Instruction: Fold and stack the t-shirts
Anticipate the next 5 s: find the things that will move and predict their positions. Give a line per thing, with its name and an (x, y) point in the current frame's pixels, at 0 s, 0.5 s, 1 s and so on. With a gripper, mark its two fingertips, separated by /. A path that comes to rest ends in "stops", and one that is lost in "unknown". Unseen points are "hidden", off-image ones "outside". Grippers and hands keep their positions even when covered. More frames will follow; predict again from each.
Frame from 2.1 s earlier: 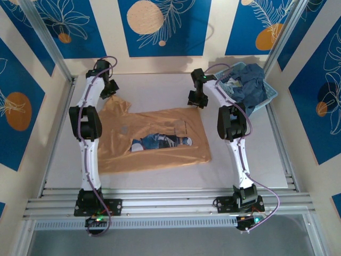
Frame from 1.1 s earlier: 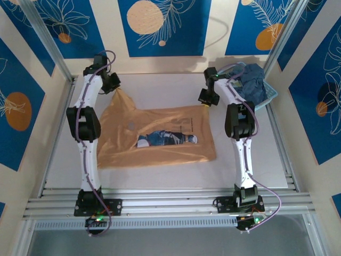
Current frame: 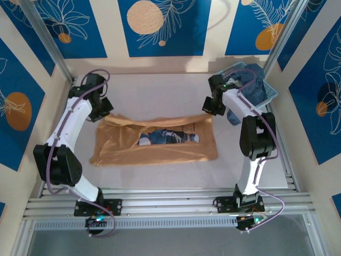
robot's left gripper: (104, 114)/(104, 114) (103, 146)/(103, 146) (102, 152)/(102, 152) (99, 162)/(106, 156) (98, 136)/(106, 129) (102, 130)/(104, 127) (96, 128)/(96, 128) (90, 130)/(98, 123) (113, 145)/(122, 141) (114, 145)/(119, 143) (107, 148)/(116, 144)
robot's right gripper: (210, 112)/(210, 112) (211, 127)/(211, 127) (212, 128)/(212, 128) (211, 135)/(218, 137) (206, 126)/(208, 127) (202, 126)/(205, 127) (207, 127)/(209, 128) (203, 123)/(207, 125) (188, 122)/(194, 124) (183, 124)/(189, 125) (183, 123)/(189, 125)

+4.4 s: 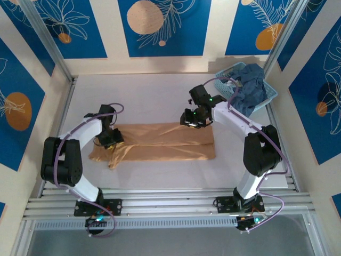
tan printed t-shirt: (153, 142) (153, 142) (153, 142) (153, 142) (153, 141) (153, 141) (153, 141) (155, 138) (164, 132) (173, 126) (173, 126)
robot's left gripper: (113, 146)/(120, 143) (110, 146)/(119, 142) (105, 170)/(112, 166) (107, 165)/(107, 165) (100, 149)/(100, 149) (94, 152)/(101, 151) (99, 144)/(106, 140) (111, 155)/(113, 153) (129, 110)/(131, 107) (154, 91)/(158, 86) (138, 101)/(144, 95)
robot's right gripper: (183, 124)/(189, 125) (183, 123)/(189, 125) (182, 124)/(188, 125) (182, 125)/(188, 126) (184, 126)/(189, 128) (185, 128)/(191, 129) (197, 126)/(203, 129) (203, 132)/(208, 134) (203, 151)/(209, 153) (180, 158)/(185, 162) (201, 133)/(207, 140)

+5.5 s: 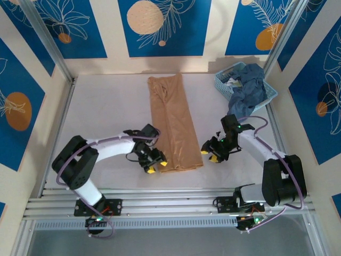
tan printed t-shirt: (174, 126) (173, 126) (172, 125) (171, 124) (170, 122) (169, 111) (169, 105) (169, 104) (169, 104) (169, 100) (168, 95)
robot's left gripper: (155, 170)/(164, 165) (160, 174)/(163, 173) (157, 171)/(157, 171) (154, 172)/(154, 172) (153, 164)/(153, 164) (151, 131)/(151, 131) (155, 105)/(155, 105) (141, 112)/(150, 105) (149, 137)/(155, 128) (156, 129)/(157, 127) (156, 86)/(156, 86)
robot's right gripper: (203, 153)/(210, 158) (198, 159)/(205, 164) (193, 162)/(200, 165) (189, 166)/(193, 168) (191, 160)/(191, 160) (188, 126)/(188, 127) (184, 104)/(184, 104) (186, 98)/(194, 106) (186, 126)/(195, 134) (185, 124)/(188, 126) (183, 78)/(184, 78)

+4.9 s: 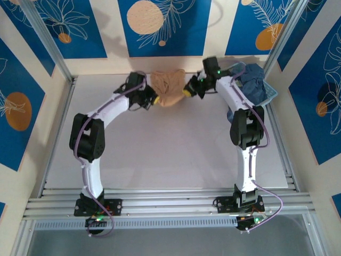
tan printed t-shirt: (168, 88) (167, 115) (166, 128) (166, 132) (164, 121) (163, 119) (163, 119) (164, 116) (132, 102) (108, 97) (98, 97)
robot's left gripper: (157, 99)/(158, 99) (150, 123)/(150, 123) (147, 168)/(147, 168) (147, 138)/(147, 138) (145, 110)/(149, 105) (138, 111)/(146, 100) (165, 144)/(171, 132) (175, 129)/(175, 125) (144, 109)/(144, 108) (111, 103)/(111, 103) (105, 110)/(109, 103)
robot's right gripper: (184, 92)/(184, 93) (184, 123)/(184, 123) (185, 160)/(186, 160) (185, 134)/(185, 134) (175, 102)/(177, 105) (182, 95)/(190, 106) (190, 117)/(198, 127) (192, 118)/(199, 127) (192, 117)/(199, 126) (189, 117)/(197, 126) (181, 109)/(188, 118)

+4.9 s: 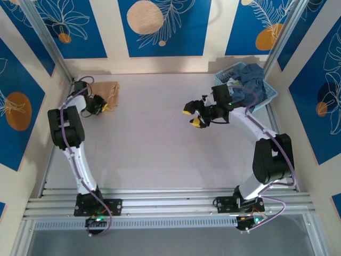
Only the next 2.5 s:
robot's left gripper: (106, 107)/(106, 106) (97, 108)/(108, 94) (79, 133)/(96, 122) (89, 134)/(107, 130) (95, 128)/(113, 126) (99, 125)/(117, 124)
robot's right gripper: (183, 112)/(190, 121) (186, 93)/(196, 104) (211, 100)/(227, 108) (218, 121)/(236, 123) (217, 124)/(234, 125) (216, 118)/(233, 118)

